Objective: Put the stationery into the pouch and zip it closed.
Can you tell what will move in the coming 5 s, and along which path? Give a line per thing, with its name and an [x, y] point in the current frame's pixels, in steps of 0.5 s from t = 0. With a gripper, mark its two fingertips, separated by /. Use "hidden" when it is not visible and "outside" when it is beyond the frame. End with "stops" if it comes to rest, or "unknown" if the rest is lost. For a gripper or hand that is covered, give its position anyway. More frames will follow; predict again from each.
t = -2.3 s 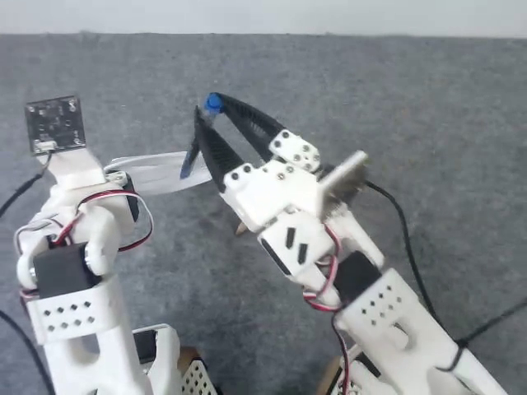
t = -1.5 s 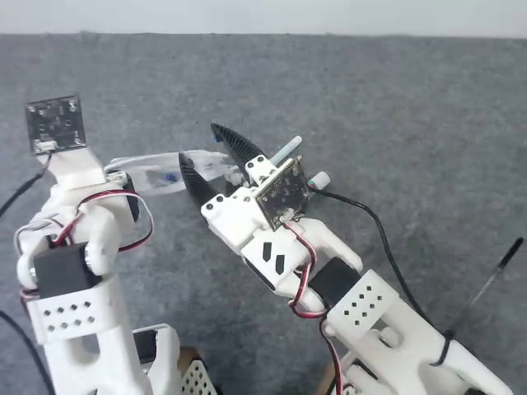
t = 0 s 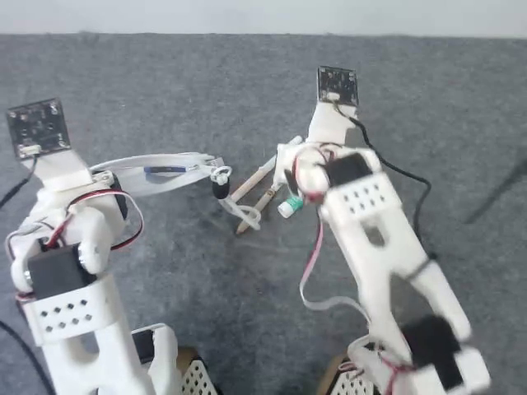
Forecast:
translucent mesh zipper pouch: [153, 174] [153, 174] [153, 174] [153, 174] [153, 174] [153, 174] [153, 174] [151, 173] [143, 163] stops
blue pen: [165, 170] [165, 170] [165, 170] [165, 170] [165, 170] [165, 170] [165, 170] [163, 169] [152, 167] stops
green and white glue stick: [305, 194] [305, 194] [303, 194] [301, 193] [303, 193] [292, 205] [270, 224] [254, 233] [231, 198] [198, 164] [161, 132]
left gripper: [110, 183]/[115, 183] [110, 183]/[115, 183] [110, 183]/[115, 183] [110, 183]/[115, 183] [110, 183]/[115, 183] [110, 183]/[115, 183] [110, 183]/[115, 183] [108, 180]/[113, 180] [100, 167]/[105, 167] stops
right gripper: [298, 161]/[331, 163] [303, 167]/[332, 177] [305, 170]/[328, 180] [305, 170]/[320, 175] [303, 167]/[319, 172] [287, 175]/[304, 177] [258, 191]/[277, 189] [237, 197]/[257, 192] [211, 161]/[236, 150] [181, 134]/[204, 118] [150, 111]/[170, 91]

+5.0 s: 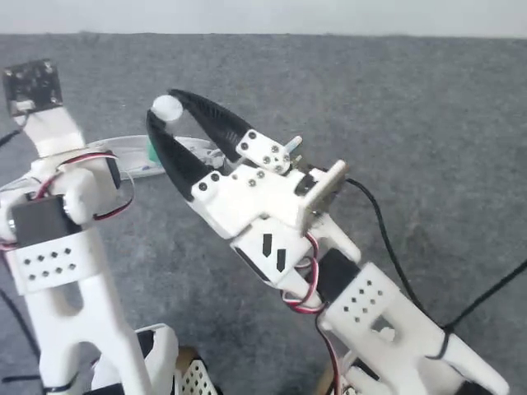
green and white glue stick: [161, 132] [148, 130] [156, 142] [148, 152] [141, 163] [136, 167] stops
left gripper: [100, 164]/[105, 164] [105, 162]/[110, 162] [105, 162]/[110, 162] [101, 163]/[106, 163] [98, 164]/[103, 164] [93, 166]/[98, 166] [89, 168]/[94, 168] stops
right gripper: [150, 111]/[170, 91] [136, 109]/[154, 93] [145, 122]/[163, 106] [162, 119]/[180, 105] [179, 117]/[197, 105] [225, 105]/[245, 98] [269, 113]/[294, 112] [278, 146]/[306, 146] [281, 155]/[308, 156] [282, 162]/[307, 163] [282, 165]/[302, 167]

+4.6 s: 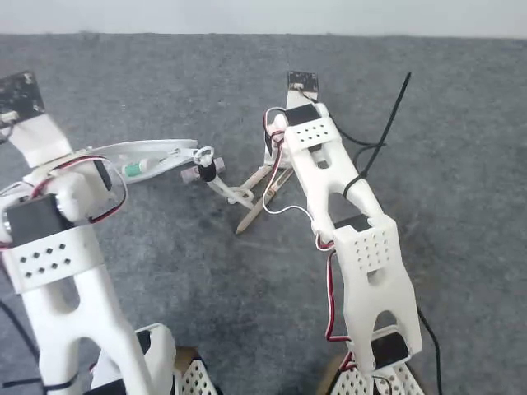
beige pen: [268, 196] [274, 198] [279, 201] [281, 195] [280, 198] [281, 207] [277, 209] [247, 194] [211, 179] [178, 169] [145, 160]
right gripper: [282, 164]/[306, 165] [282, 166]/[301, 167] [282, 168]/[295, 169] [283, 158]/[294, 160] [280, 153]/[291, 155] [278, 158]/[290, 159] [273, 157]/[287, 158] [243, 150]/[259, 147] [205, 149]/[221, 141] [170, 150]/[184, 140] [134, 152]/[147, 138]

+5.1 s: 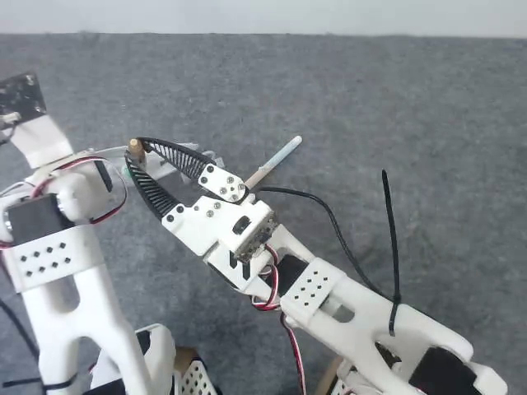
translucent mesh zipper pouch: [135, 168] [135, 168] [135, 168] [131, 169] [126, 170] [124, 170] [124, 170] [124, 170] [124, 170] [123, 170] [119, 170]
green and white glue stick: [133, 170] [132, 169] [130, 168] [127, 168] [124, 169] stops
beige pen: [138, 158] [141, 165] [144, 171] hidden hidden hidden hidden hidden hidden hidden hidden
left gripper: [91, 171]/[96, 171] [91, 171]/[96, 171] [91, 171]/[96, 171] [88, 173]/[92, 172] [83, 174]/[88, 174] [80, 175]/[85, 174] stops
right gripper: [127, 152]/[139, 138] [136, 150]/[153, 132] [146, 149]/[168, 126] [176, 140]/[201, 125] [211, 131]/[240, 124] [238, 128]/[268, 128] [251, 134]/[280, 139] [265, 140]/[291, 150] [279, 141]/[301, 154] [279, 143]/[293, 153] [276, 141]/[287, 149]

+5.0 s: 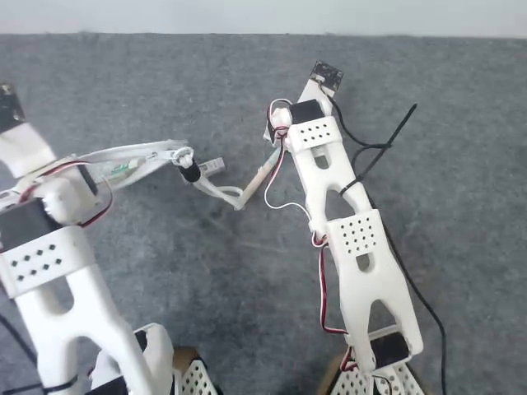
translucent mesh zipper pouch: [119, 170] [119, 170] [119, 170] [119, 170] [124, 170] [124, 170] [124, 170] [124, 170] [126, 170] stops
pastel pink and blue pen: [266, 169] [264, 170] [259, 170] [253, 168] [260, 169] [254, 187] [246, 181] [236, 150] [208, 133] [168, 135] [146, 160]
left gripper: [77, 177]/[82, 176] [77, 177]/[82, 176] [77, 177]/[82, 176] [77, 176]/[82, 176] [82, 174]/[86, 173] [82, 174]/[86, 173] [82, 174]/[86, 173] [82, 174]/[86, 173] [83, 173]/[88, 172] stops
right gripper: [277, 142]/[287, 149] [272, 137]/[283, 143] [263, 132]/[275, 136] [254, 127]/[267, 129] [262, 122]/[276, 125] [253, 135]/[269, 136] [247, 129]/[266, 130] [245, 107]/[265, 107] [218, 101]/[239, 98] [171, 114]/[192, 107] [141, 158]/[156, 145]

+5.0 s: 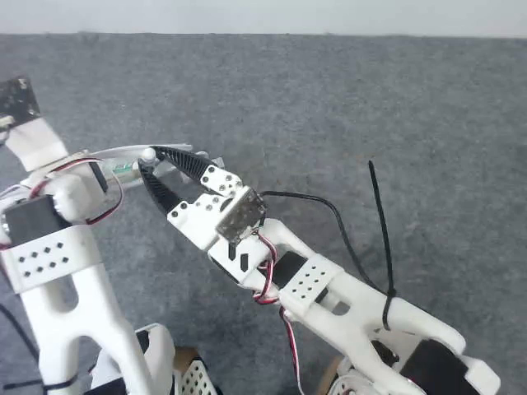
translucent mesh zipper pouch: [129, 170] [128, 165] [130, 166] [130, 167] [129, 168] [129, 169] [112, 173] [84, 178] [68, 181] stops
green and white glue stick: [124, 168] [122, 167] [123, 166] [123, 166] [123, 166] [123, 166] [105, 170] [77, 175] [59, 179] stops
pastel pink and blue pen: [145, 161] [135, 155] [138, 167] [138, 168] [138, 169] [137, 171] hidden hidden hidden hidden hidden
left gripper: [86, 172]/[91, 171] [85, 172]/[90, 171] [89, 171]/[94, 170] [87, 172]/[92, 171] [86, 172]/[91, 171] [86, 172]/[91, 171] [72, 180]/[76, 179] [47, 194]/[51, 192] [32, 202]/[36, 199] stops
right gripper: [139, 160]/[153, 147] [129, 151]/[142, 140] [146, 170]/[166, 142] [146, 156]/[157, 145] [148, 155]/[155, 151] [153, 162]/[159, 158] [165, 166]/[176, 160] [183, 167]/[202, 160] [193, 168]/[218, 162] [193, 169]/[218, 165] [193, 171]/[219, 169]

